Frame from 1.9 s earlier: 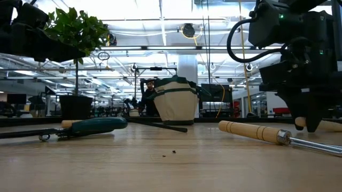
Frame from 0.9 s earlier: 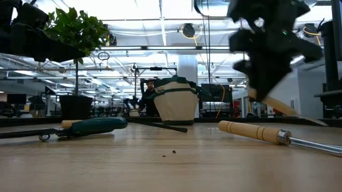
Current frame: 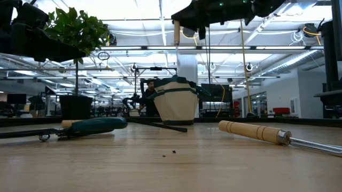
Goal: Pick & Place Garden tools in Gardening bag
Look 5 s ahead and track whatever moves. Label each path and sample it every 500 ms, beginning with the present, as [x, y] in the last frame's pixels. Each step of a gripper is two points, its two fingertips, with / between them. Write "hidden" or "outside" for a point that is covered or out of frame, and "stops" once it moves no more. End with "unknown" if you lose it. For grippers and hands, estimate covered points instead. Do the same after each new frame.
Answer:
narrow wooden-handled trowel: [177, 42] [181, 35] [191, 39] [195, 54] [192, 60] [189, 67] [187, 76] hidden hidden hidden hidden
robot's left gripper: [86, 55]/[79, 52] [86, 55]/[79, 52] [86, 55]/[79, 52] [86, 55]/[79, 52] [86, 55]/[79, 52] [86, 55]/[79, 52] [86, 55]/[79, 52] [86, 55]/[79, 52] [86, 55]/[79, 52] [86, 56]/[79, 49] [86, 48]/[78, 35]
robot's right gripper: [172, 18]/[172, 21] [181, 11]/[183, 13] [192, 20]/[195, 21] [195, 36]/[198, 37] [194, 40]/[197, 41] [190, 50]/[193, 52] [188, 60]/[191, 61] [185, 60]/[188, 61] [184, 60]/[188, 61] [184, 52]/[188, 53] [197, 36]/[201, 38]

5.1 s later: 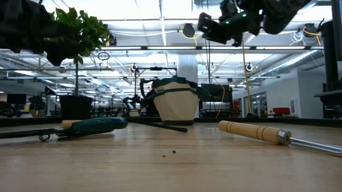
robot's left gripper: [86, 48]/[77, 31] [85, 50]/[77, 28] [83, 45]/[69, 23] [81, 42]/[62, 18] [80, 46]/[61, 23] [79, 53]/[60, 34] [78, 52]/[55, 37] [78, 51]/[54, 39] [79, 50]/[57, 41] stops
robot's right gripper: [202, 36]/[205, 37] [219, 35]/[222, 37] [214, 12]/[214, 16] [216, 6]/[214, 11] outside outside [227, 16]/[224, 27] [220, 33]/[221, 48] [238, 45]/[243, 66] [237, 50]/[245, 66] [230, 86]/[242, 97]

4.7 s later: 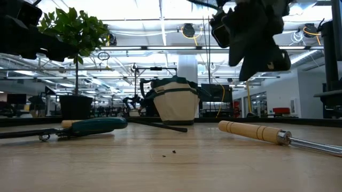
wooden-handled hand rake: [283, 138] [283, 138] [281, 138] [276, 138] [267, 135] [273, 135] [272, 135] [271, 135] [270, 134] [233, 92] [195, 49]
robot's left gripper: [79, 50]/[57, 42] [79, 50]/[57, 42] [79, 50]/[57, 43] [79, 50]/[57, 43] [80, 60]/[57, 55] [80, 65]/[57, 60] [80, 65]/[57, 60] [80, 65]/[57, 60] [80, 65]/[57, 60] [81, 64]/[58, 59] [81, 63]/[58, 58]
robot's right gripper: [233, 64]/[242, 77] [228, 92]/[241, 101] [230, 101]/[243, 110] [225, 128]/[239, 136] [228, 135]/[241, 140] [234, 137]/[240, 138] [232, 136]/[239, 138] [249, 150]/[255, 151] [247, 147]/[252, 148] [197, 81]/[200, 84] [166, 16]/[167, 20]

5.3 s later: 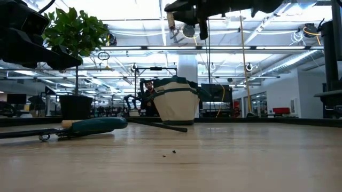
wooden-handled hand rake: [172, 24] [178, 33] [176, 49] [171, 61] [172, 68] [174, 72] [173, 73] [173, 72] [175, 77] [176, 76] [178, 78]
robot's left gripper: [81, 63]/[58, 58] [81, 64]/[59, 57] [83, 65]/[65, 58] stops
robot's right gripper: [165, 12]/[167, 16] [176, 21]/[177, 23] [174, 36]/[176, 38] [169, 53]/[170, 55] [171, 54]/[172, 56] [173, 65]/[174, 66] [166, 60]/[168, 61] [167, 62]/[169, 63] [170, 70]/[172, 70] [172, 69]/[174, 69] [174, 69]/[176, 69]

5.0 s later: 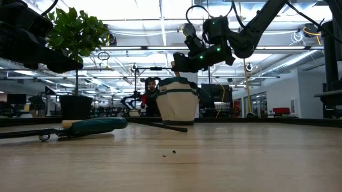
wooden-handled hand rake: [178, 78] [179, 84] [185, 85] [182, 84] stops
robot's left gripper: [83, 67]/[65, 60] [85, 67]/[70, 62] [85, 67]/[71, 61] [85, 67]/[70, 61] [85, 67]/[70, 61] [89, 49]/[76, 39] [89, 30]/[76, 11] [92, 33]/[84, 12] [102, 50]/[98, 35] [95, 76]/[102, 60] [107, 69]/[116, 48]
robot's right gripper: [174, 69]/[176, 69] [174, 76]/[176, 76] [177, 79]/[180, 80] [176, 78]/[179, 78] [174, 70]/[179, 71] [171, 53]/[172, 53] [175, 30]/[175, 30] [188, 20]/[188, 20] [197, 13]/[197, 13] stops

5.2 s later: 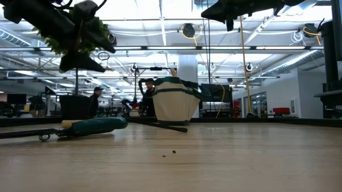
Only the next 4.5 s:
wide wooden-handled shovel: [93, 125] [93, 125] [93, 125] [93, 125] [93, 125] [94, 125] [96, 124] [119, 92] [137, 60] [149, 33]
robot's left gripper: [105, 71]/[114, 53] [94, 83]/[106, 73] [82, 102]/[94, 99] [69, 117]/[78, 120] [65, 125]/[73, 130] [66, 128]/[70, 130] [71, 126]/[73, 126] [96, 95]/[98, 92] [118, 53]/[121, 48] [127, 32]/[130, 27]
robot's right gripper: [200, 14]/[200, 14] [200, 14]/[200, 14] [200, 14]/[200, 14] [200, 15]/[200, 15] [200, 15]/[200, 15] [200, 15]/[200, 15] [200, 15]/[200, 15] [198, 0]/[198, 0] outside outside

